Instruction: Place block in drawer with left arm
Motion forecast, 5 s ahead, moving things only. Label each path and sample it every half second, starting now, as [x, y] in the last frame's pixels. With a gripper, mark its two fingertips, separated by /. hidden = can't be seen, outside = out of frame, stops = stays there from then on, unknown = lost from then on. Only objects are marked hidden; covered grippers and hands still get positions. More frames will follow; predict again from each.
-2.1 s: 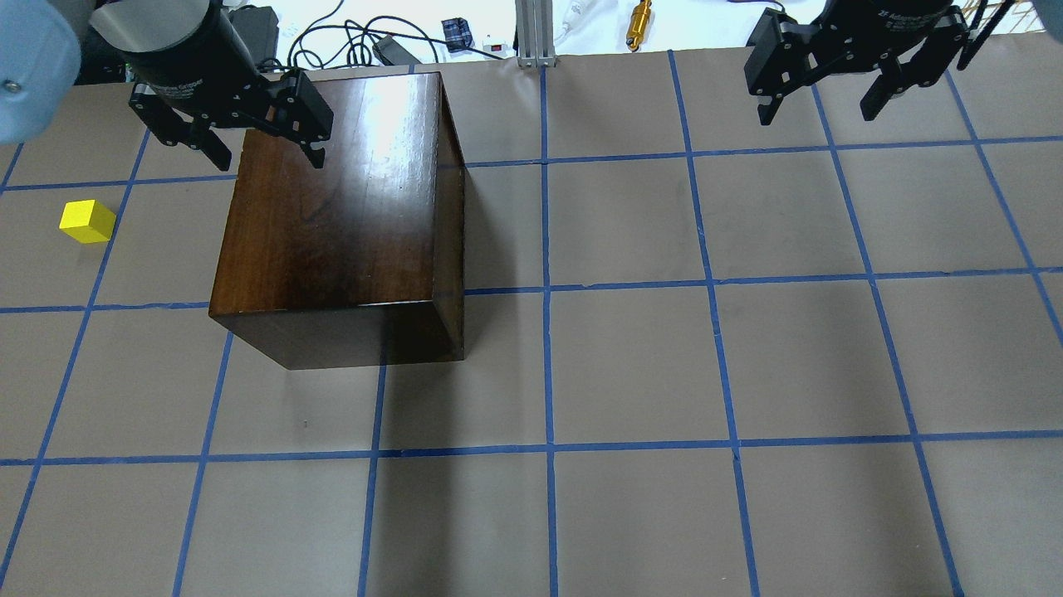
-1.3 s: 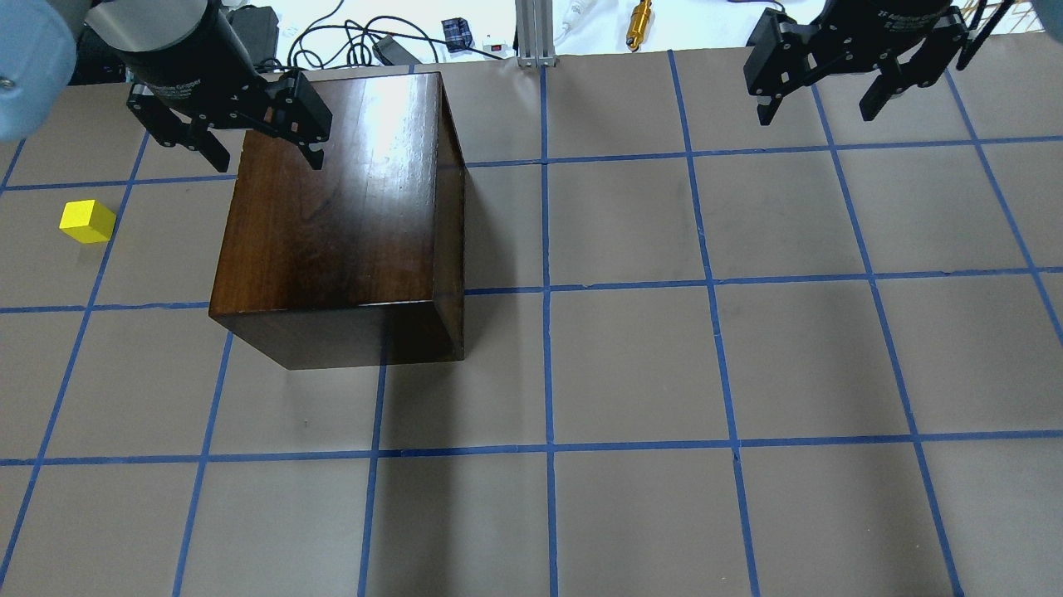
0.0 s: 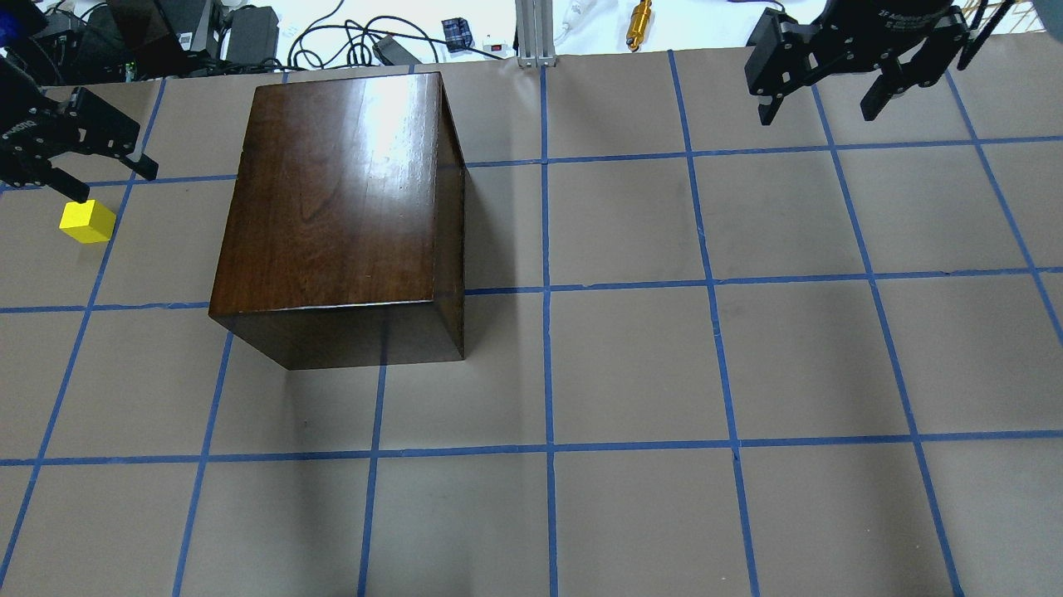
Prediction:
robot's left gripper: [89, 195]/[154, 174] [117, 213]/[167, 198] [151, 226]/[196, 215] [186, 239]/[227, 222] [189, 239]/[231, 221] [197, 241]/[239, 221] [210, 240]/[252, 221] [207, 233]/[250, 215] [206, 232]/[249, 215] [196, 231]/[239, 217] [176, 229]/[220, 214]

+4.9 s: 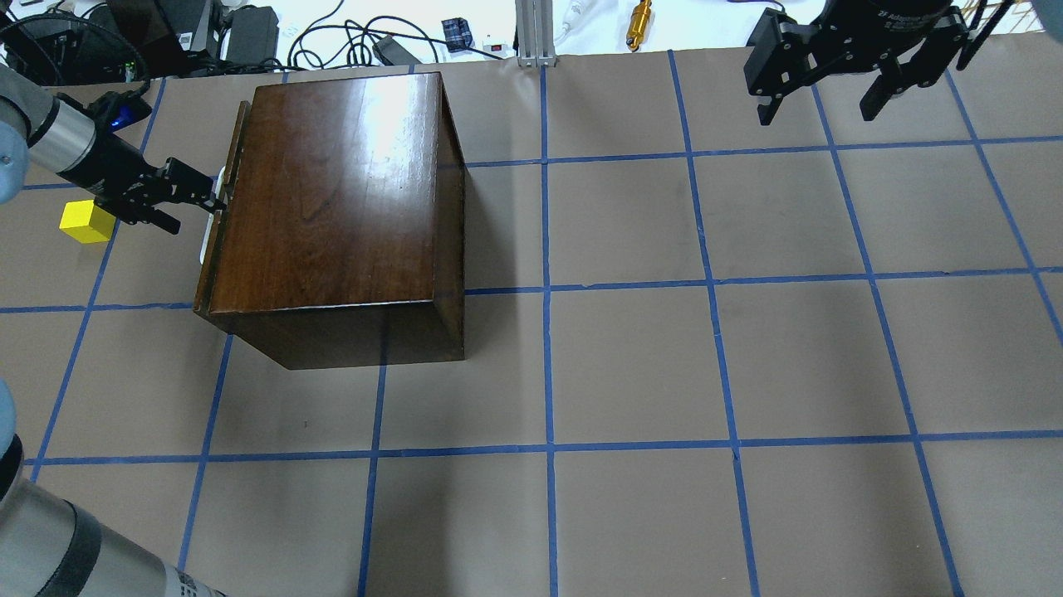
wooden drawer: [267, 212] [252, 215] [242, 218] [227, 222] [211, 226] [199, 229] stops
robot's left gripper: [183, 230]/[227, 216] [165, 229]/[208, 214] [154, 233]/[198, 218] [137, 238]/[181, 223] [121, 243]/[165, 227] [110, 246]/[153, 230] [107, 244]/[150, 228] [103, 242]/[147, 226] [56, 219]/[104, 204] outside/[42, 200] outside/[20, 208]

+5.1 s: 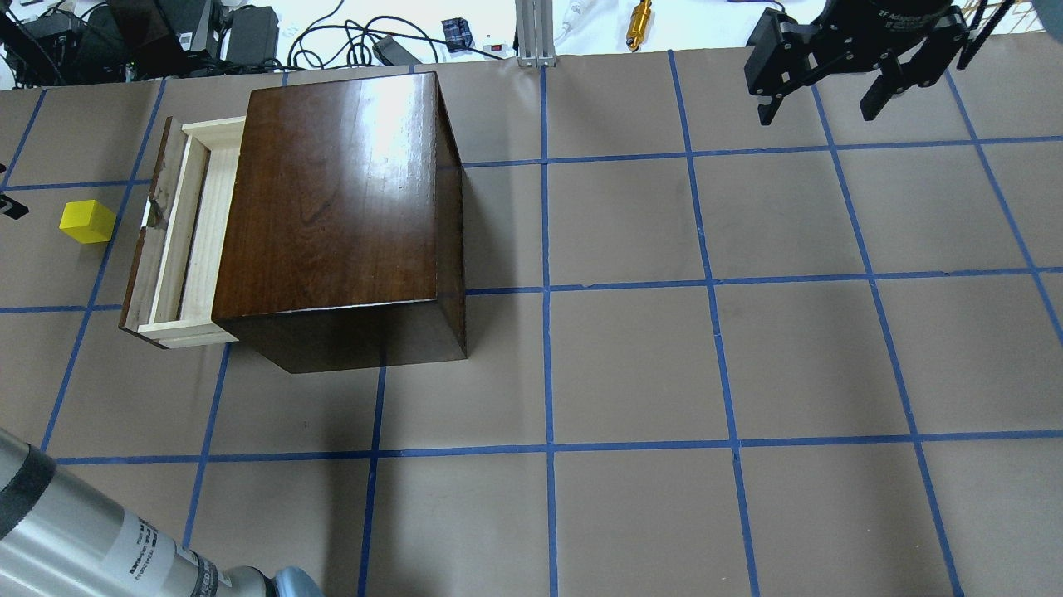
yellow block: [88, 221] [88, 221] [88, 221] [88, 221] [88, 221] [88, 221] [88, 221] [88, 221] [88, 221] [78, 214] [68, 207]
robot's left gripper: [1, 172]/[21, 211] [34, 180]/[34, 225] [59, 187]/[51, 232] [76, 191]/[67, 235] [87, 196]/[78, 239] [87, 200]/[77, 243] [89, 202]/[80, 244] [92, 206]/[84, 243] [94, 208]/[87, 242] [95, 213]/[89, 238] [89, 208]/[84, 233]

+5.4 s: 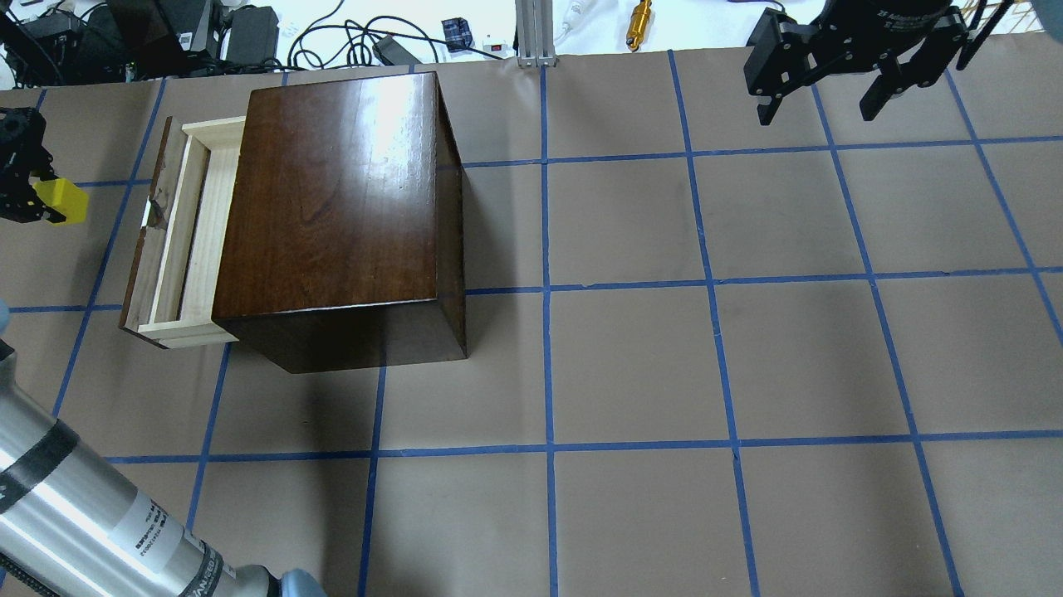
yellow block: [60, 201] [40, 166] [109, 175] [166, 187] [178, 193] [187, 199] [197, 205] [206, 215] stops
robot's left gripper: [61, 186]/[54, 214] [50, 151]/[38, 182] [117, 165]/[105, 197] [172, 176]/[163, 208] [192, 182]/[184, 214] [201, 189]/[194, 221] [206, 196]/[198, 227] [206, 191]/[197, 231] [197, 178]/[188, 221] [194, 140]/[191, 187] [234, 127]/[262, 175]

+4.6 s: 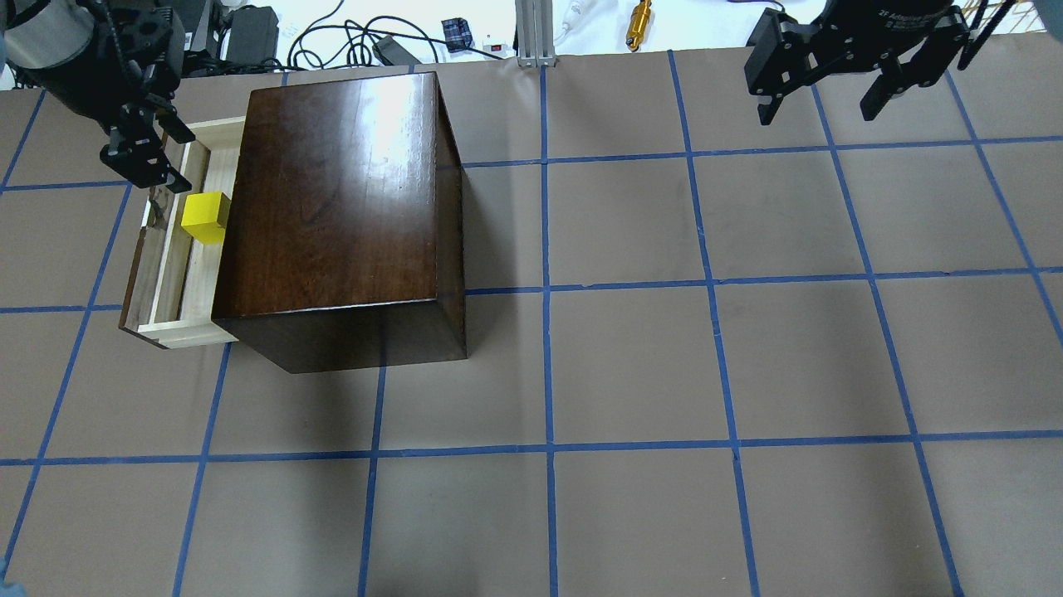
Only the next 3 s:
robot's left gripper: [201, 134]/[201, 183] [237, 128]/[273, 174] [239, 136]/[310, 155] [226, 137]/[309, 141] [214, 148]/[301, 146] [206, 151]/[295, 149] [200, 150]/[289, 149]

